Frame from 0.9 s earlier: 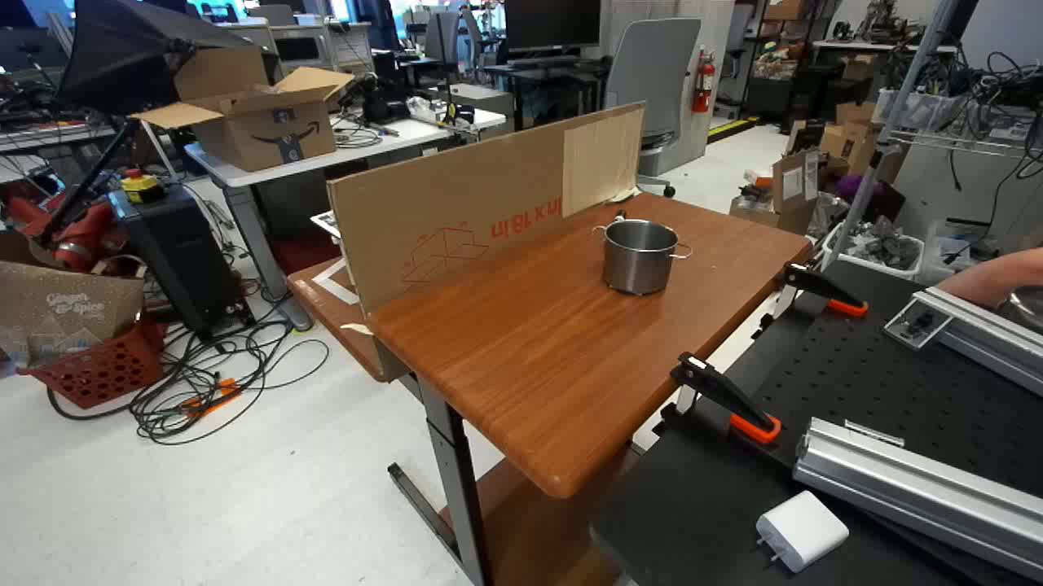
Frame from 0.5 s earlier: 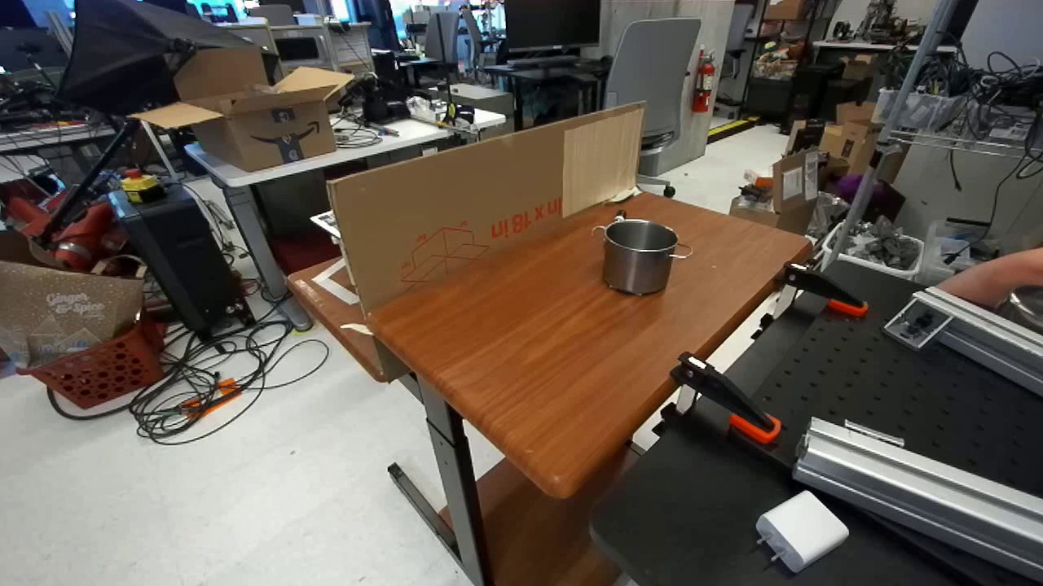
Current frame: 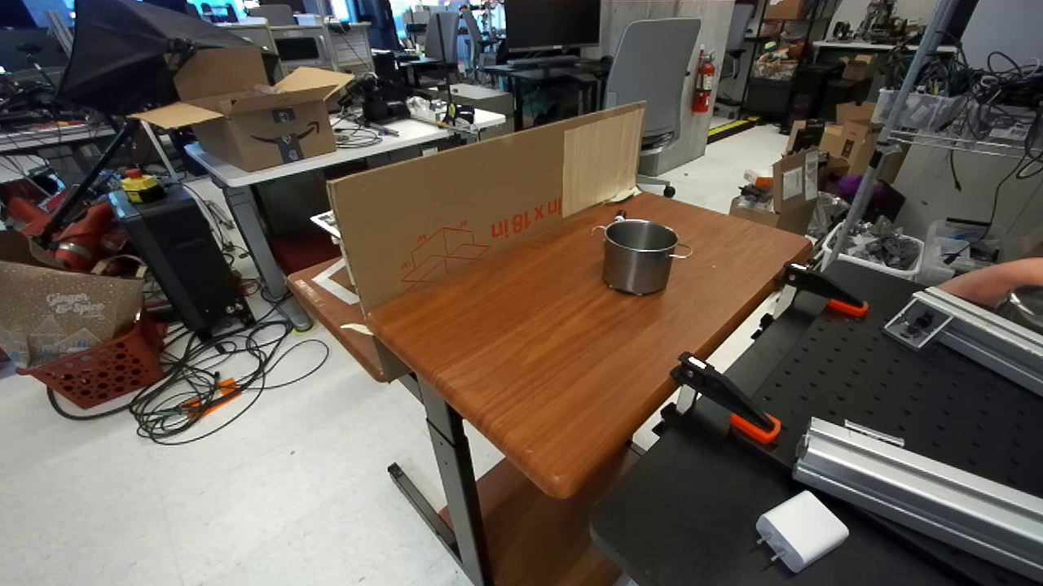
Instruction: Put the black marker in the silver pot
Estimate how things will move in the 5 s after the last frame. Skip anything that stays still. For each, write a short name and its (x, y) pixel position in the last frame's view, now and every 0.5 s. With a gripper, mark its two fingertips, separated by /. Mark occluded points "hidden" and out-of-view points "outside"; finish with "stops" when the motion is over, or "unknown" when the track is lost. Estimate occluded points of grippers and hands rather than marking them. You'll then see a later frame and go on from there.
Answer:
gripper: outside outside outside (710, 35)/(652, 16) (680, 106)/(620, 92) (668, 148)/(611, 139) (667, 181)/(612, 177) (645, 197)/(592, 195) (651, 216)/(600, 215) (643, 224)/(605, 224) (624, 221)/(613, 221)

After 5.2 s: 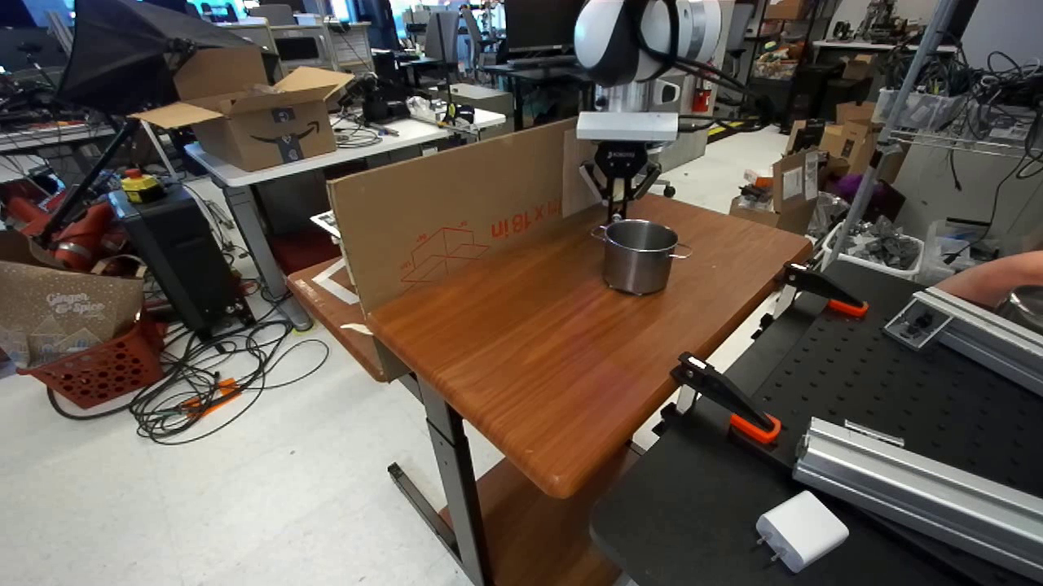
black marker: (619, 234) (619, 214) (618, 193) (618, 174) (625, 177) (624, 182) (629, 199) (633, 216) (631, 227) stops
gripper: (623, 220)/(612, 220) (613, 188)/(603, 187) (615, 162)/(603, 162) (620, 156)/(608, 156) (624, 152)/(612, 154) (618, 151)/(606, 153) (619, 167)/(607, 170) (622, 185)/(611, 189) (619, 202)/(608, 206) (627, 203)/(602, 214) (641, 190)/(588, 214)

